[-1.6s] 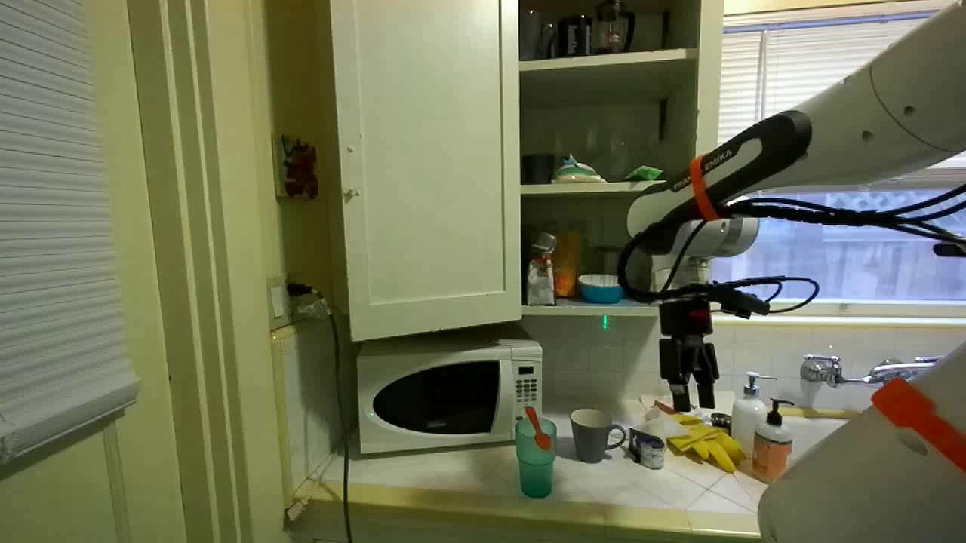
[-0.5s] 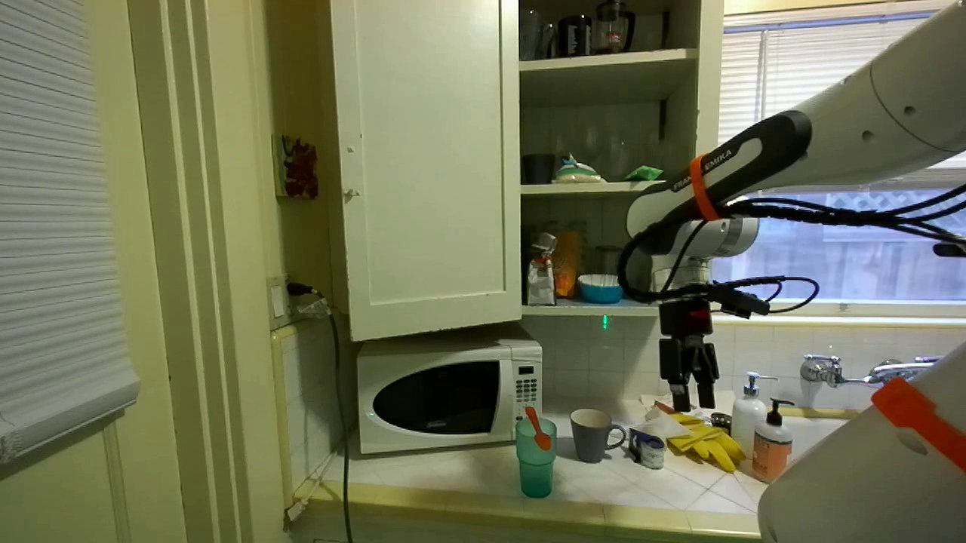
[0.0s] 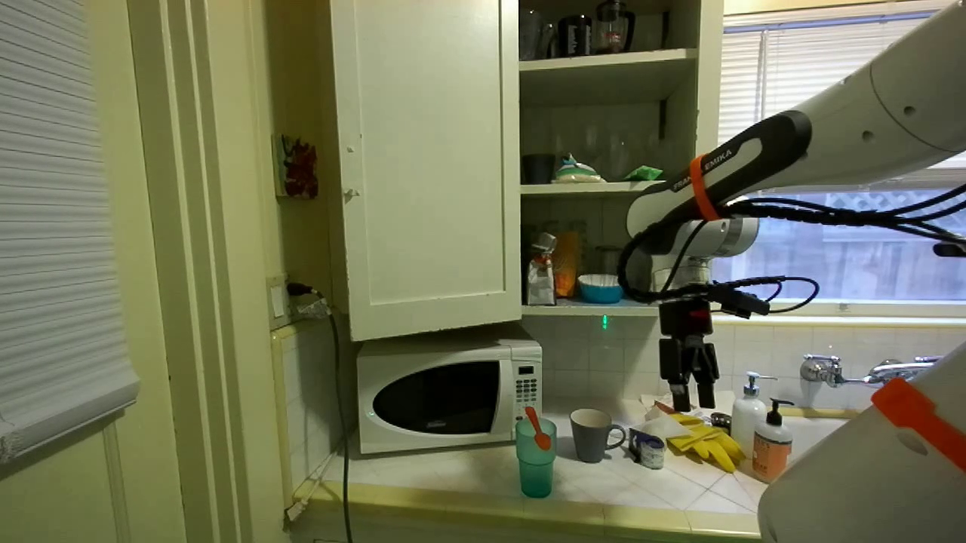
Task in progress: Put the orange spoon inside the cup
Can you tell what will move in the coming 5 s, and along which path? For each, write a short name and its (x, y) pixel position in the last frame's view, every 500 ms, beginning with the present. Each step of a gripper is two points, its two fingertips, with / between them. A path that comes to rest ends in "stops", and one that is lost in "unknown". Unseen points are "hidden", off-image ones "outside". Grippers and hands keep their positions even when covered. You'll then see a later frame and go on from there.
gripper: (708, 409)/(686, 413) (707, 401)/(680, 406) (677, 382)/(650, 392) (641, 380)/(608, 385) (635, 380)/(601, 383) (621, 387)/(584, 388) (591, 394)/(555, 393) (567, 401)/(532, 399) (552, 413)/(519, 411) (538, 414)/(524, 414) (535, 413)/(525, 412)

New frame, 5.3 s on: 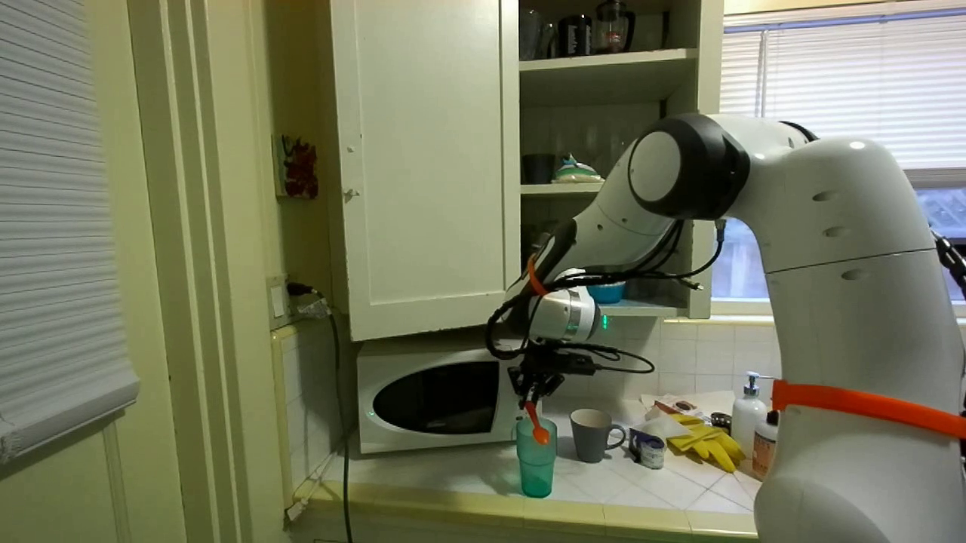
orange spoon: (537, 425) (531, 409) (530, 406) (523, 406) (517, 406) (527, 402) (531, 405) (533, 410) (534, 415) (534, 428) (533, 441)
gripper: (532, 408)/(523, 408) (526, 387)/(517, 387) (525, 381)/(516, 381) (521, 377)/(512, 378) (511, 372)/(502, 373) (524, 365)/(515, 365) (531, 366)/(522, 367) (530, 375)/(521, 376) (528, 380)/(519, 382) (537, 379)/(514, 382) (535, 374)/(502, 376)

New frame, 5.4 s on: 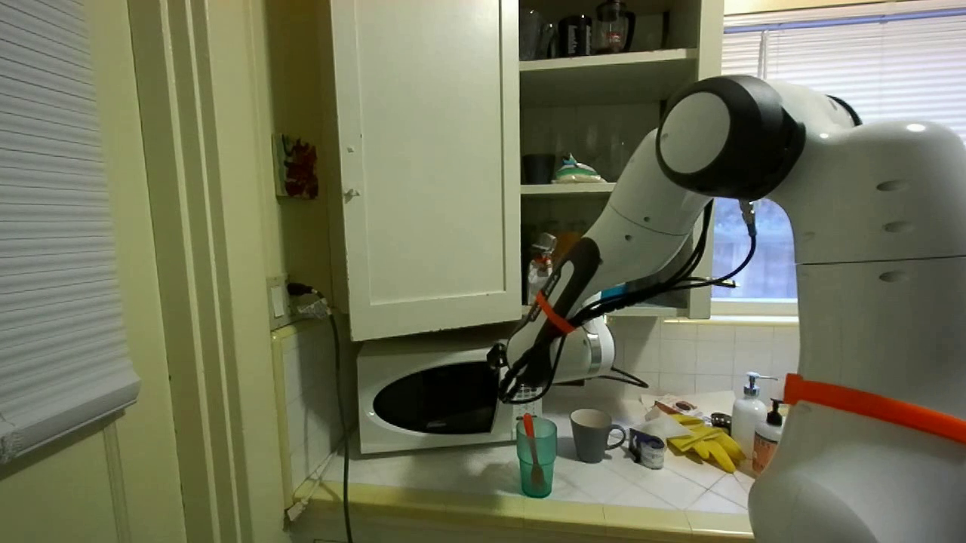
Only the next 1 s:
gripper: (528, 374)/(494, 372) (522, 383)/(485, 382) (559, 387)/(522, 386)

